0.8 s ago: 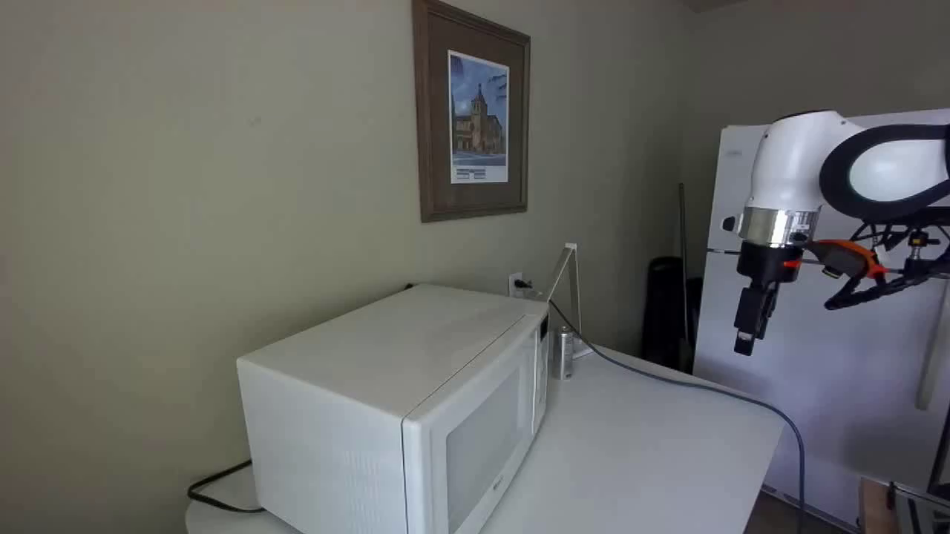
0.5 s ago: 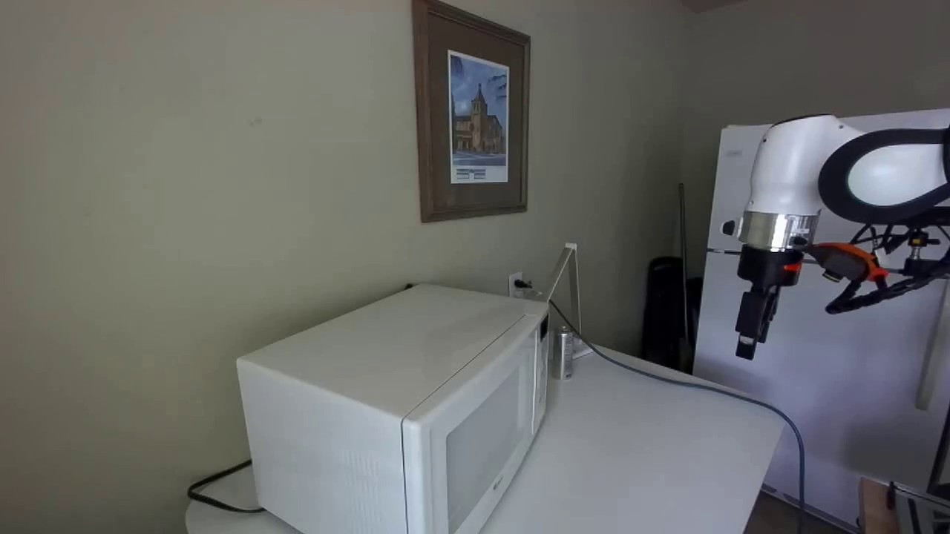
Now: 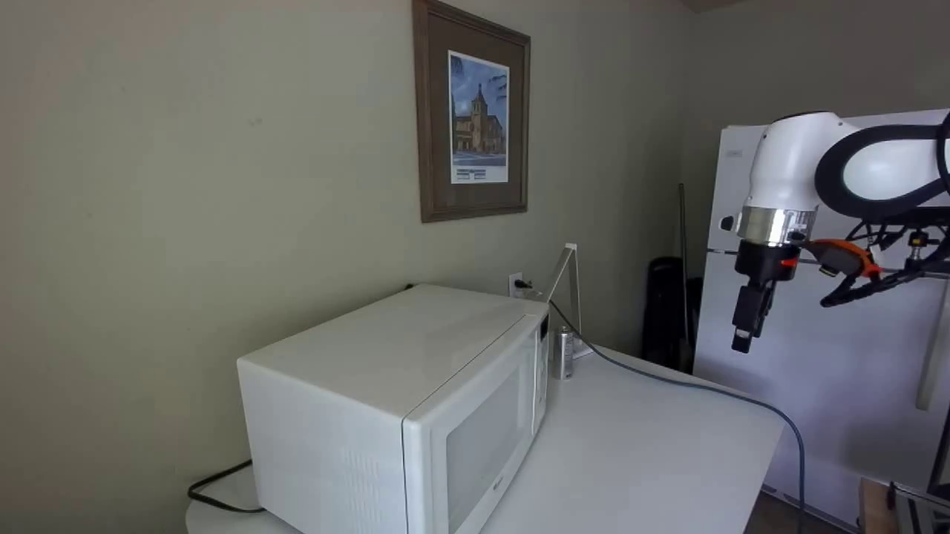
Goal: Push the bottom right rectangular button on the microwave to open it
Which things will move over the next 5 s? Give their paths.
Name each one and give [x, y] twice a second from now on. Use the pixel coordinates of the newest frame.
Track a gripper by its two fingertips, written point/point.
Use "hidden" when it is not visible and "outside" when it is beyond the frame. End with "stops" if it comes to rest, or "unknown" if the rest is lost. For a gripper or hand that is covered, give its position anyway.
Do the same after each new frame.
gripper: [750, 336]/[739, 351] [681, 320]/[678, 323] [634, 345]/[636, 336] [626, 354]/[629, 337] [625, 351]/[628, 333] [620, 361]/[618, 334] [598, 400]/[592, 379] [574, 408]/[572, 405] [566, 412]/[566, 412] [565, 412]/[565, 412] [556, 415]/[556, 415]

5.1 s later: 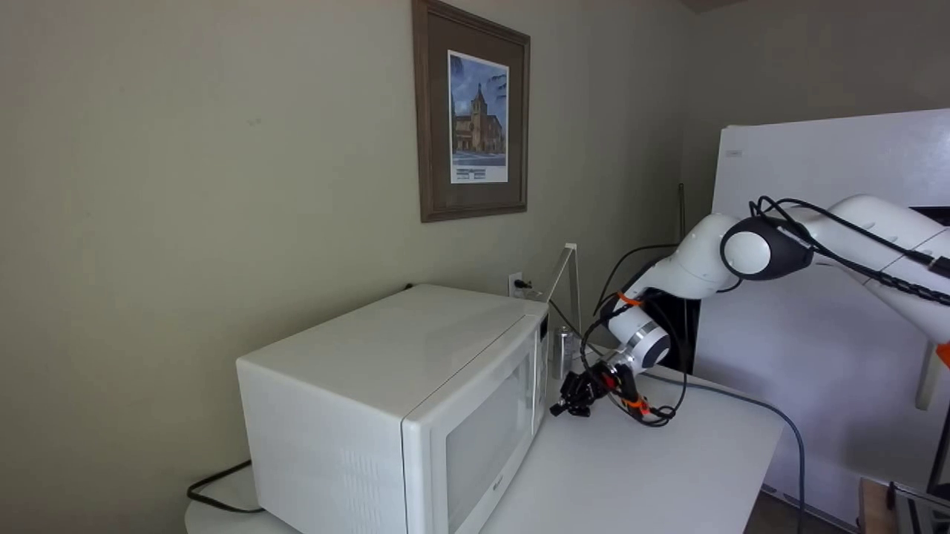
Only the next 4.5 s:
white microwave door: [479, 436] [479, 436] [479, 436] [505, 445] [548, 470] [575, 503] [545, 523] [516, 525] [525, 525] [525, 525]
gripper: [555, 415]/[554, 415] [547, 416]/[547, 416] [545, 416]/[545, 415] [542, 415]/[542, 415] [543, 419]/[543, 419] [565, 443]/[558, 434] [591, 432]/[570, 414] [606, 407]/[578, 394] [635, 390]/[607, 380] [655, 386]/[630, 378]

